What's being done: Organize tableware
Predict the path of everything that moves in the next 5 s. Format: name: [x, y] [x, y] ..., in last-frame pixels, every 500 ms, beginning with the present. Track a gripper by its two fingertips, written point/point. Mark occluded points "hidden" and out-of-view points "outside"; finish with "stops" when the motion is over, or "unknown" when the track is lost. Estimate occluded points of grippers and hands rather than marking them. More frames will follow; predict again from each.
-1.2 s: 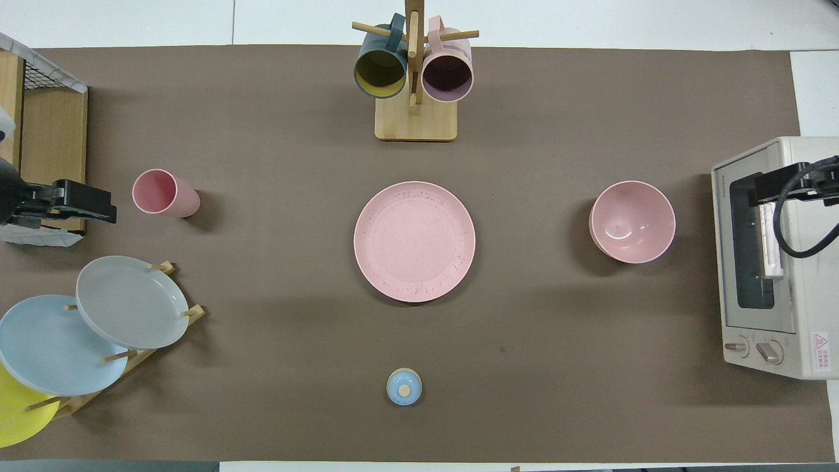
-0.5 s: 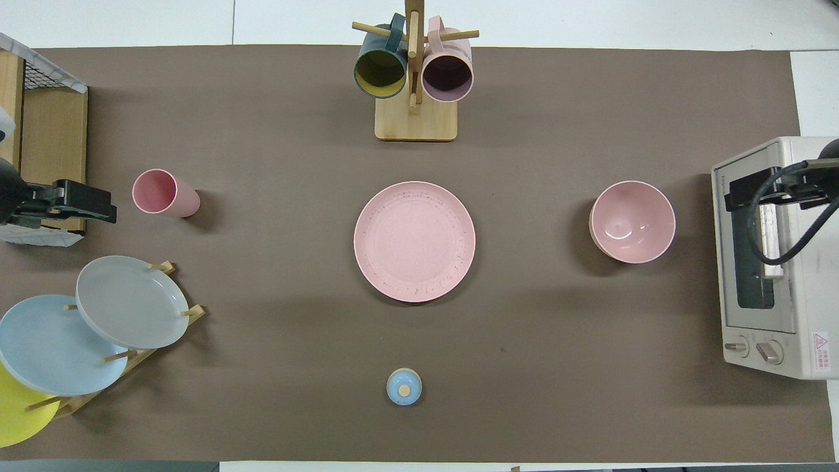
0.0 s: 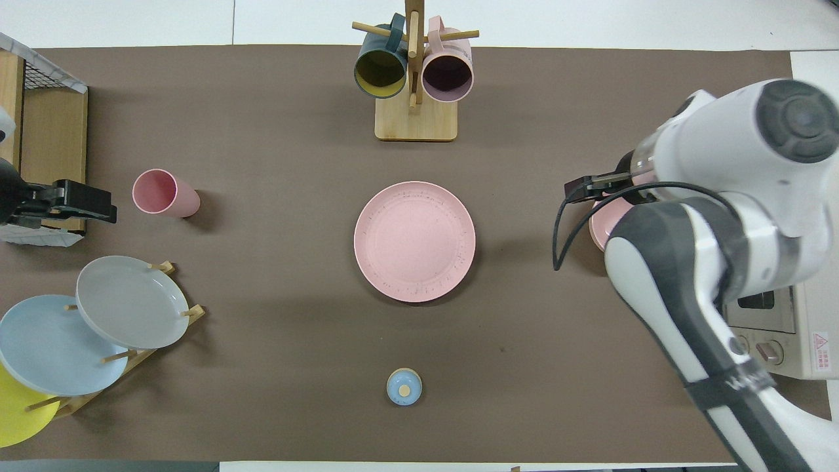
pink bowl: [632, 222] [632, 222] [632, 220] [632, 218] hidden [421, 230] [416, 235] stops
pink cup: [165, 194] [165, 194] [165, 194] [165, 194] [165, 194] [165, 194] [165, 194] [165, 194] [166, 194] [177, 183] [336, 210]
robot's left gripper: [108, 213]/[36, 218] [108, 213]/[36, 218] [108, 213]/[36, 218] [107, 213]/[36, 219] [113, 204]/[42, 210] [173, 175]/[119, 181] [190, 181]/[139, 187] [202, 192]/[156, 197] [191, 197]/[183, 198] [178, 170]/[175, 171] [371, 195]/[368, 196]
robot's right gripper: [633, 189]/[578, 196] [606, 217]/[559, 223] [598, 224]/[579, 228] [580, 221]/[578, 221] [422, 230]/[419, 230] [386, 233]/[383, 233] [379, 239]/[377, 239] [388, 241]/[364, 241] [466, 196]/[431, 197] [703, 180]/[630, 185] [758, 205]/[690, 209]

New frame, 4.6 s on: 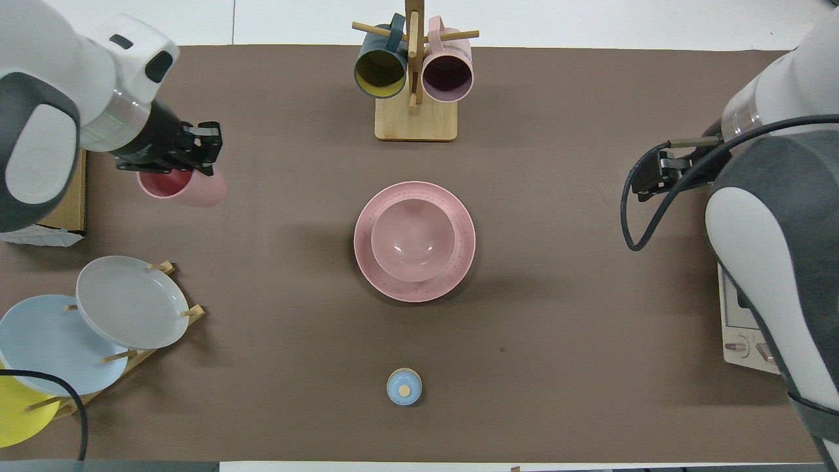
pink cup: [181, 178] [387, 220] hidden hidden hidden [410, 233] stops
robot's left gripper: [208, 167]/[205, 168] [408, 206]/[405, 207] [426, 220]/[424, 221] [428, 223]/[426, 224] [429, 223]/[426, 223] [440, 209]/[401, 223] [303, 164]/[240, 190] [112, 190]/[40, 201] [131, 212]/[63, 221] [119, 210]/[47, 217] [122, 216]/[50, 223]
robot's right gripper: [716, 191]/[644, 194] [761, 209]/[694, 214] [761, 228]/[695, 233] [772, 229]/[705, 232] [779, 219]/[711, 222] [783, 221]/[715, 223] [787, 221]/[719, 223] [799, 219]/[728, 221] [814, 219]/[741, 221] stops

